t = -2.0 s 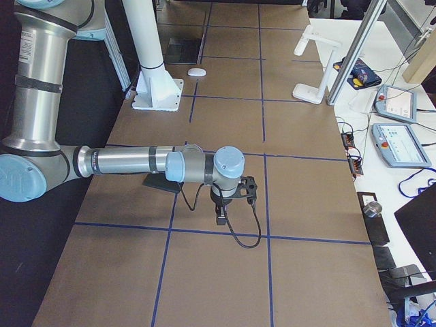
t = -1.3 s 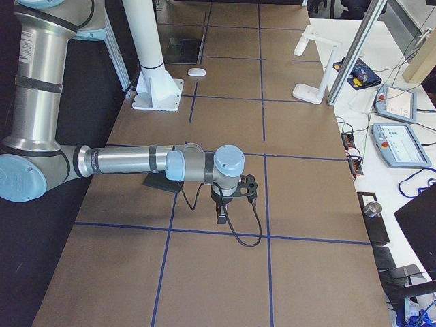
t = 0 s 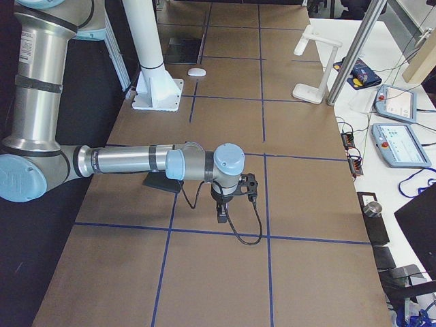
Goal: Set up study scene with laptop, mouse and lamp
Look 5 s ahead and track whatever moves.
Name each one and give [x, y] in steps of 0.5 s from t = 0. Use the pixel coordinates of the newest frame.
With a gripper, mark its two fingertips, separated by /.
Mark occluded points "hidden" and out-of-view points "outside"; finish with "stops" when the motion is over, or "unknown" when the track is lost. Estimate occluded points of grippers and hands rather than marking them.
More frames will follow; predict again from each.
grey laptop: [186, 48] [186, 48] [186, 48] [186, 48] [186, 48] [188, 48] [195, 49] [201, 50] [211, 52] [228, 59] [245, 66]
robot's left gripper: [251, 1]/[241, 4] [236, 13]/[224, 13] [219, 21]/[205, 19] [214, 24]/[201, 21] [212, 27]/[200, 24] [206, 29]/[204, 28] [207, 29]/[206, 29] [213, 28]/[212, 28] [229, 25]/[228, 24] [251, 30]/[250, 30] [266, 37]/[266, 37]

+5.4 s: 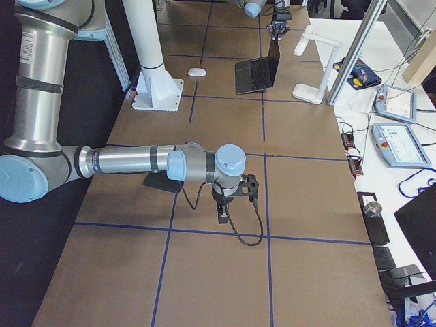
grey laptop: [258, 71] [262, 73] [266, 75] stops
black mouse pad: [164, 178] [164, 178] [164, 178] [164, 178] [164, 178] [164, 178] [164, 178] [164, 178] [164, 178] [166, 175] [170, 169]
robot's left gripper: [275, 45]/[274, 45] [285, 52]/[283, 52] [287, 46]/[277, 47] [277, 28]/[263, 30] [264, 14]/[255, 19] outside/[250, 4] outside stops
robot's right gripper: [220, 196]/[221, 219] [219, 197]/[221, 219] [219, 197]/[221, 220] [222, 194]/[224, 217] [227, 189]/[230, 211] [230, 174]/[231, 196] [219, 158]/[216, 179] [199, 161]/[194, 179] [183, 174]/[178, 191] [175, 181]/[170, 196] [173, 187]/[172, 190]

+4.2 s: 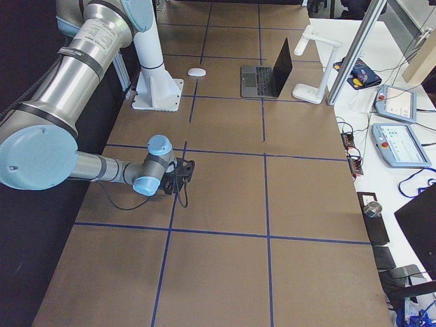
black mouse pad: [164, 178] [168, 172] [171, 166] [174, 160] [203, 138] [232, 115] [253, 99] [256, 101] [256, 105] stops
robot's left gripper: outside outside outside outside outside outside outside outside outside outside [245, 3]/[240, 6]
robot's right gripper: [179, 176]/[173, 193] [174, 183]/[170, 196] [174, 184]/[174, 185] [187, 164]/[187, 164] [218, 136]/[217, 136] [249, 111]/[249, 111] [262, 99]/[262, 99] [264, 102]/[264, 102] [265, 109]/[263, 115] [269, 121]/[267, 135] [262, 146]/[265, 162]

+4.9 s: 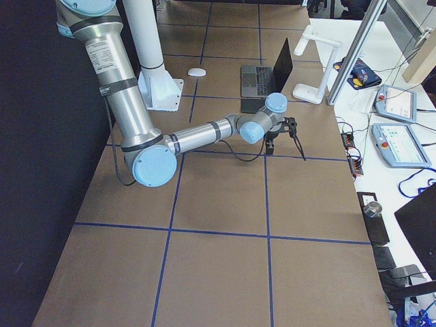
white computer mouse: [197, 72] [197, 72] [197, 72] [197, 72] [197, 72] [197, 72] [200, 71] [209, 73] [230, 86] [251, 98] [259, 104]
robot's left gripper: outside/[242, 3] [239, 11]/[233, 16] [227, 30]/[223, 34] [208, 53]/[204, 59] [195, 66]/[192, 73] [194, 69]/[191, 76] [196, 71]/[194, 76] [205, 69]/[203, 74] [226, 79]/[225, 84] [250, 97]/[250, 104] [256, 102]/[256, 110]
robot's right gripper: [266, 138]/[267, 153] [244, 174]/[250, 193] [213, 207]/[217, 230] [210, 209]/[214, 232] stops

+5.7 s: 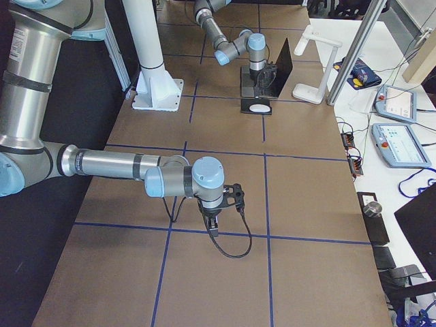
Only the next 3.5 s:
robot's left gripper: [257, 91]/[257, 99] [244, 64]/[241, 72] [246, 32]/[241, 40] [247, 4]/[242, 11] outside/[232, 0] stops
robot's right gripper: [211, 209]/[214, 232] [211, 210]/[214, 233] [212, 211]/[213, 234] [217, 204]/[218, 227] stops

